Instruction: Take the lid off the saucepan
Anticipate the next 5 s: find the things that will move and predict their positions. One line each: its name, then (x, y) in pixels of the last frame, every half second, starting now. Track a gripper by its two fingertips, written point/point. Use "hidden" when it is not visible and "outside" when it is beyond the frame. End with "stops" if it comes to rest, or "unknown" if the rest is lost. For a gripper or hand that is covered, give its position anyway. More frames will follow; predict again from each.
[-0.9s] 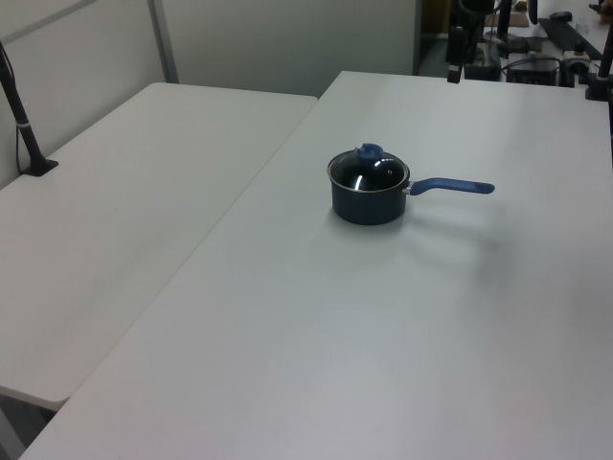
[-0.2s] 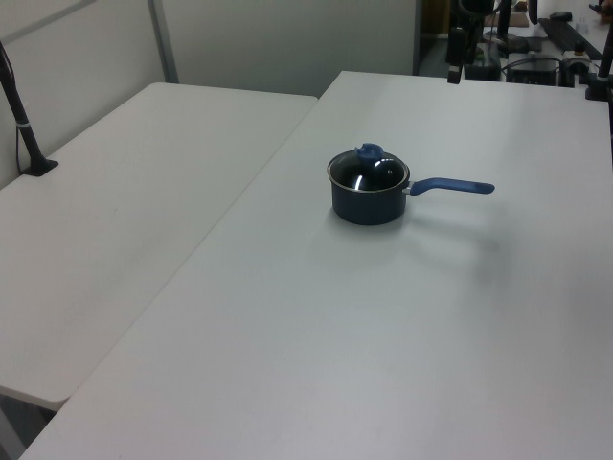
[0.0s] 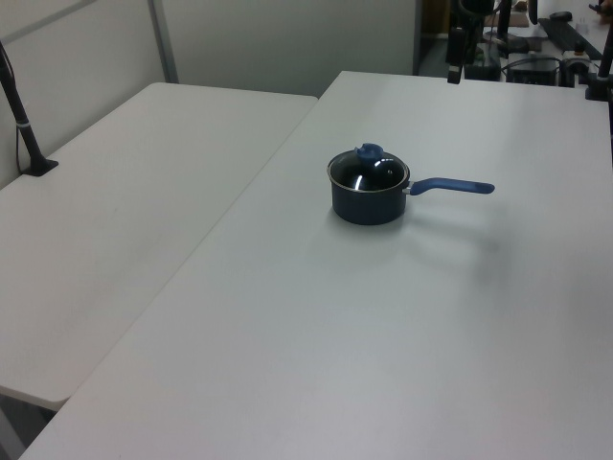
glass lid with blue knob: (369, 170) (369, 170) (369, 170) (369, 170) (369, 170) (369, 170) (367, 162) (400, 153) (454, 186) (481, 226) (474, 245)
gripper: (467, 64)/(454, 83) (468, 62)/(455, 81) (430, 85)/(409, 100) (392, 127)/(363, 136) (382, 146)/(352, 157) (375, 151)/(353, 160) (372, 147)/(351, 155) (401, 131)/(381, 143) (449, 154)/(435, 172) (471, 207)/(464, 228) (468, 223)/(463, 245)

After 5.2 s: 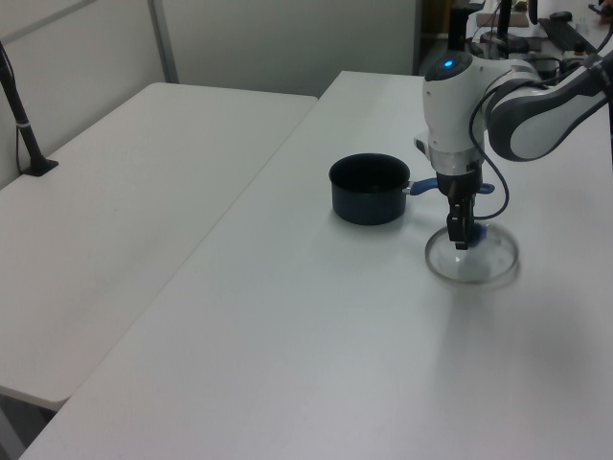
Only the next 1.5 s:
gripper: (468, 225)/(463, 249) (463, 206)/(454, 237) (460, 123)/(445, 151) (478, 57)/(453, 73)

